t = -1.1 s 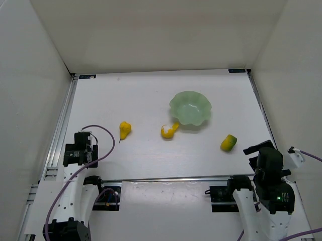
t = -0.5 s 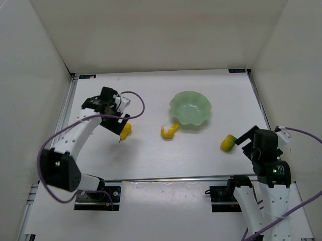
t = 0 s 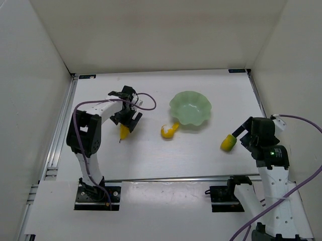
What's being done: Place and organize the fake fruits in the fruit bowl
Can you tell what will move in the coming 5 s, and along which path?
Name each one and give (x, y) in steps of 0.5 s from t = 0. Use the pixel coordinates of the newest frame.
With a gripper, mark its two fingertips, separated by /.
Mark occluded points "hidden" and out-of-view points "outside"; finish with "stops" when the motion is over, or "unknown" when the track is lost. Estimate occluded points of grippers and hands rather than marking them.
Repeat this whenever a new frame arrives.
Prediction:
yellow pear: (125, 130) (139, 119) (172, 104) (189, 108) (194, 112) (194, 112) (191, 108) (187, 104) (187, 105) (187, 105) (189, 102)
half-peeled yellow lemon: (169, 131) (169, 131) (169, 131) (169, 131) (169, 131) (169, 131) (169, 131) (168, 131) (168, 127) (175, 114) (186, 113)
yellow-green mango: (228, 143) (228, 143) (228, 143) (229, 143) (230, 142) hidden (199, 108) (196, 112) stops
robot's left gripper: (118, 125)/(131, 132) (125, 115)/(134, 121) (178, 95)/(185, 104) (182, 89)/(192, 102) (140, 88)/(153, 99) (128, 119)/(140, 130) (144, 121)/(155, 133) (163, 125)/(172, 137) (160, 128)/(167, 137) (173, 103)/(180, 114) (170, 91)/(181, 103)
robot's right gripper: (238, 132)/(254, 146) (236, 127)/(251, 140) (230, 128)/(245, 140) (223, 137)/(237, 147) (230, 145)/(231, 145) (218, 108)/(219, 108) (189, 101)/(205, 106) (209, 101)/(226, 109) (216, 104)/(234, 113) (216, 108)/(233, 117) (225, 111)/(242, 122)

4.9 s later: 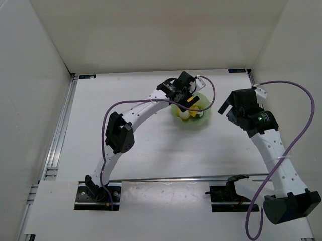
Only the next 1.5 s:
robot's left gripper: (174, 94)/(184, 107) (94, 92)/(111, 98) (58, 157)/(77, 155) (61, 164)/(79, 160)
robot's right gripper: (224, 110)/(241, 120) (225, 127)/(242, 137) (227, 134)/(242, 145) (224, 136)/(240, 147)

